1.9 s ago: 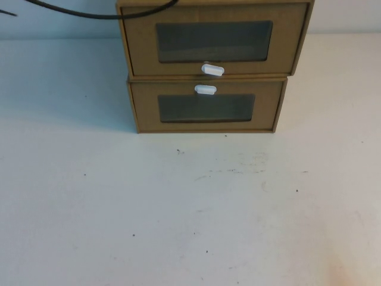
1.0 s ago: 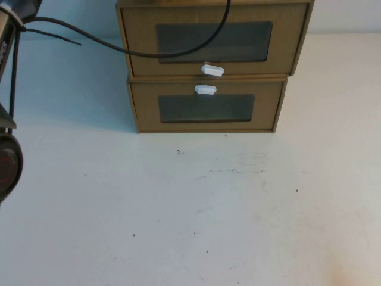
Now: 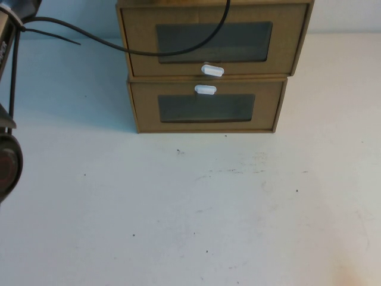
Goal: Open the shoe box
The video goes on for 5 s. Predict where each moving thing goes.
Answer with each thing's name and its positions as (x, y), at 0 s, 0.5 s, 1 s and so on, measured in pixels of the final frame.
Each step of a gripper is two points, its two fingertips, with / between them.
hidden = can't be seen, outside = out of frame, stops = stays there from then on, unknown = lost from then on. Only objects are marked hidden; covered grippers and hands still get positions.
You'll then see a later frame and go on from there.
brown cardboard shoe box drawer: (214, 39) (214, 39) (214, 39) (214, 39) (215, 40) (215, 40) (216, 43) (218, 48) stops
right gripper: outside outside outside outside outside (246, 131)/(251, 126) (225, 115)/(231, 109) (221, 106)/(231, 92) (213, 97)/(226, 82) (211, 95)/(224, 80) (211, 94)/(224, 80)

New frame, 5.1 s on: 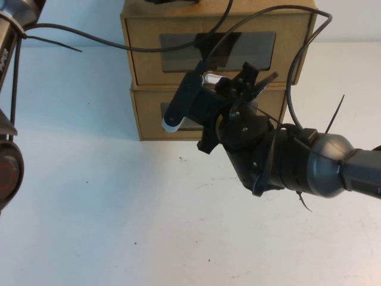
brown cardboard shoe box drawer: (218, 49) (218, 49) (218, 49) (218, 49) (218, 49) (218, 49) (219, 56) (221, 72) (224, 89) (227, 103) (229, 110)
right gripper: (211, 94)/(224, 80) (216, 85)/(229, 71) (210, 81)/(221, 67) (213, 82)/(220, 73) (214, 79)/(219, 73) (214, 79)/(219, 72) (214, 93)/(218, 87) (214, 128)/(218, 121) (214, 163)/(218, 156) (217, 193)/(221, 186) (223, 206)/(229, 192)

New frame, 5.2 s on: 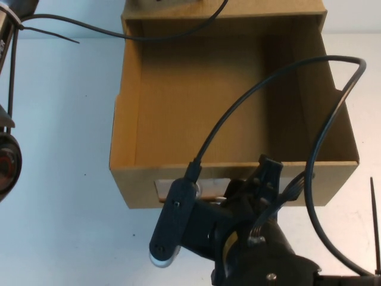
right gripper: (225, 207)/(233, 188) (244, 229)/(256, 204) (262, 256)/(280, 226) outside outside outside outside outside outside outside outside

